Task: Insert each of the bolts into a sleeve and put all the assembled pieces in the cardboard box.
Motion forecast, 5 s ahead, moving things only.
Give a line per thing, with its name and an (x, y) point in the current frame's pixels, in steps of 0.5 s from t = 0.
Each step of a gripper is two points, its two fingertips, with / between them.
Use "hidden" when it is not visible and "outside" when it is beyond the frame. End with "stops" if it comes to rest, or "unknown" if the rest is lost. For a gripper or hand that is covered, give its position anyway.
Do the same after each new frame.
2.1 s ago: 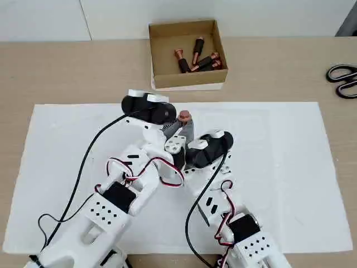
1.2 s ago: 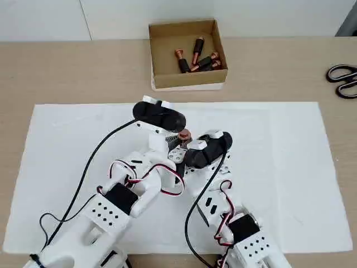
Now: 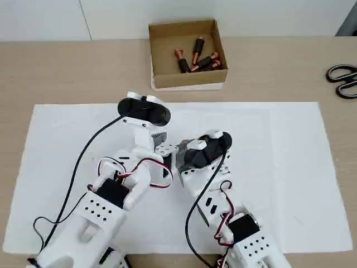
copper bolt: (186, 146) (191, 145) (221, 95) (239, 65) hidden hidden hidden (182, 56) stops
black sleeve: (186, 152) (191, 151) (220, 104) (238, 75) hidden hidden hidden (187, 60) stops
copper bolt with black sleeve: (182, 61) (182, 61) (182, 61) (182, 61) (182, 61) hidden (173, 63) (168, 65) (165, 67) stops
left gripper: (167, 132)/(194, 140) (140, 115)/(171, 117) (117, 123)/(148, 123) (105, 133)/(134, 132) (107, 140)/(135, 139) (107, 140)/(135, 138) (107, 140)/(135, 138) (107, 140)/(135, 138) (106, 141)/(135, 140) (105, 143)/(134, 142) (104, 146)/(133, 143)
right gripper: (179, 150)/(190, 147) (185, 147)/(196, 146) (212, 98)/(227, 97) (216, 48)/(230, 46) (190, 31)/(201, 30) (182, 56)/(191, 53) (182, 56)/(199, 50) (198, 45)/(222, 39) (227, 57)/(257, 54) (257, 88)/(298, 89) (287, 118)/(338, 124)

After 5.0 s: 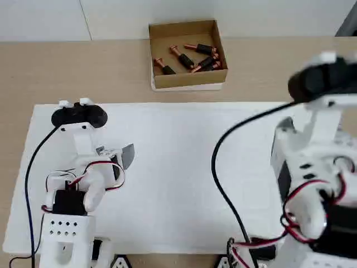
right gripper: (287, 118)/(338, 124) (269, 145)/(312, 151) (261, 150)/(300, 154) (255, 154)/(289, 158) (252, 159)/(285, 161) (250, 163)/(280, 164) (248, 166)/(277, 166) stops

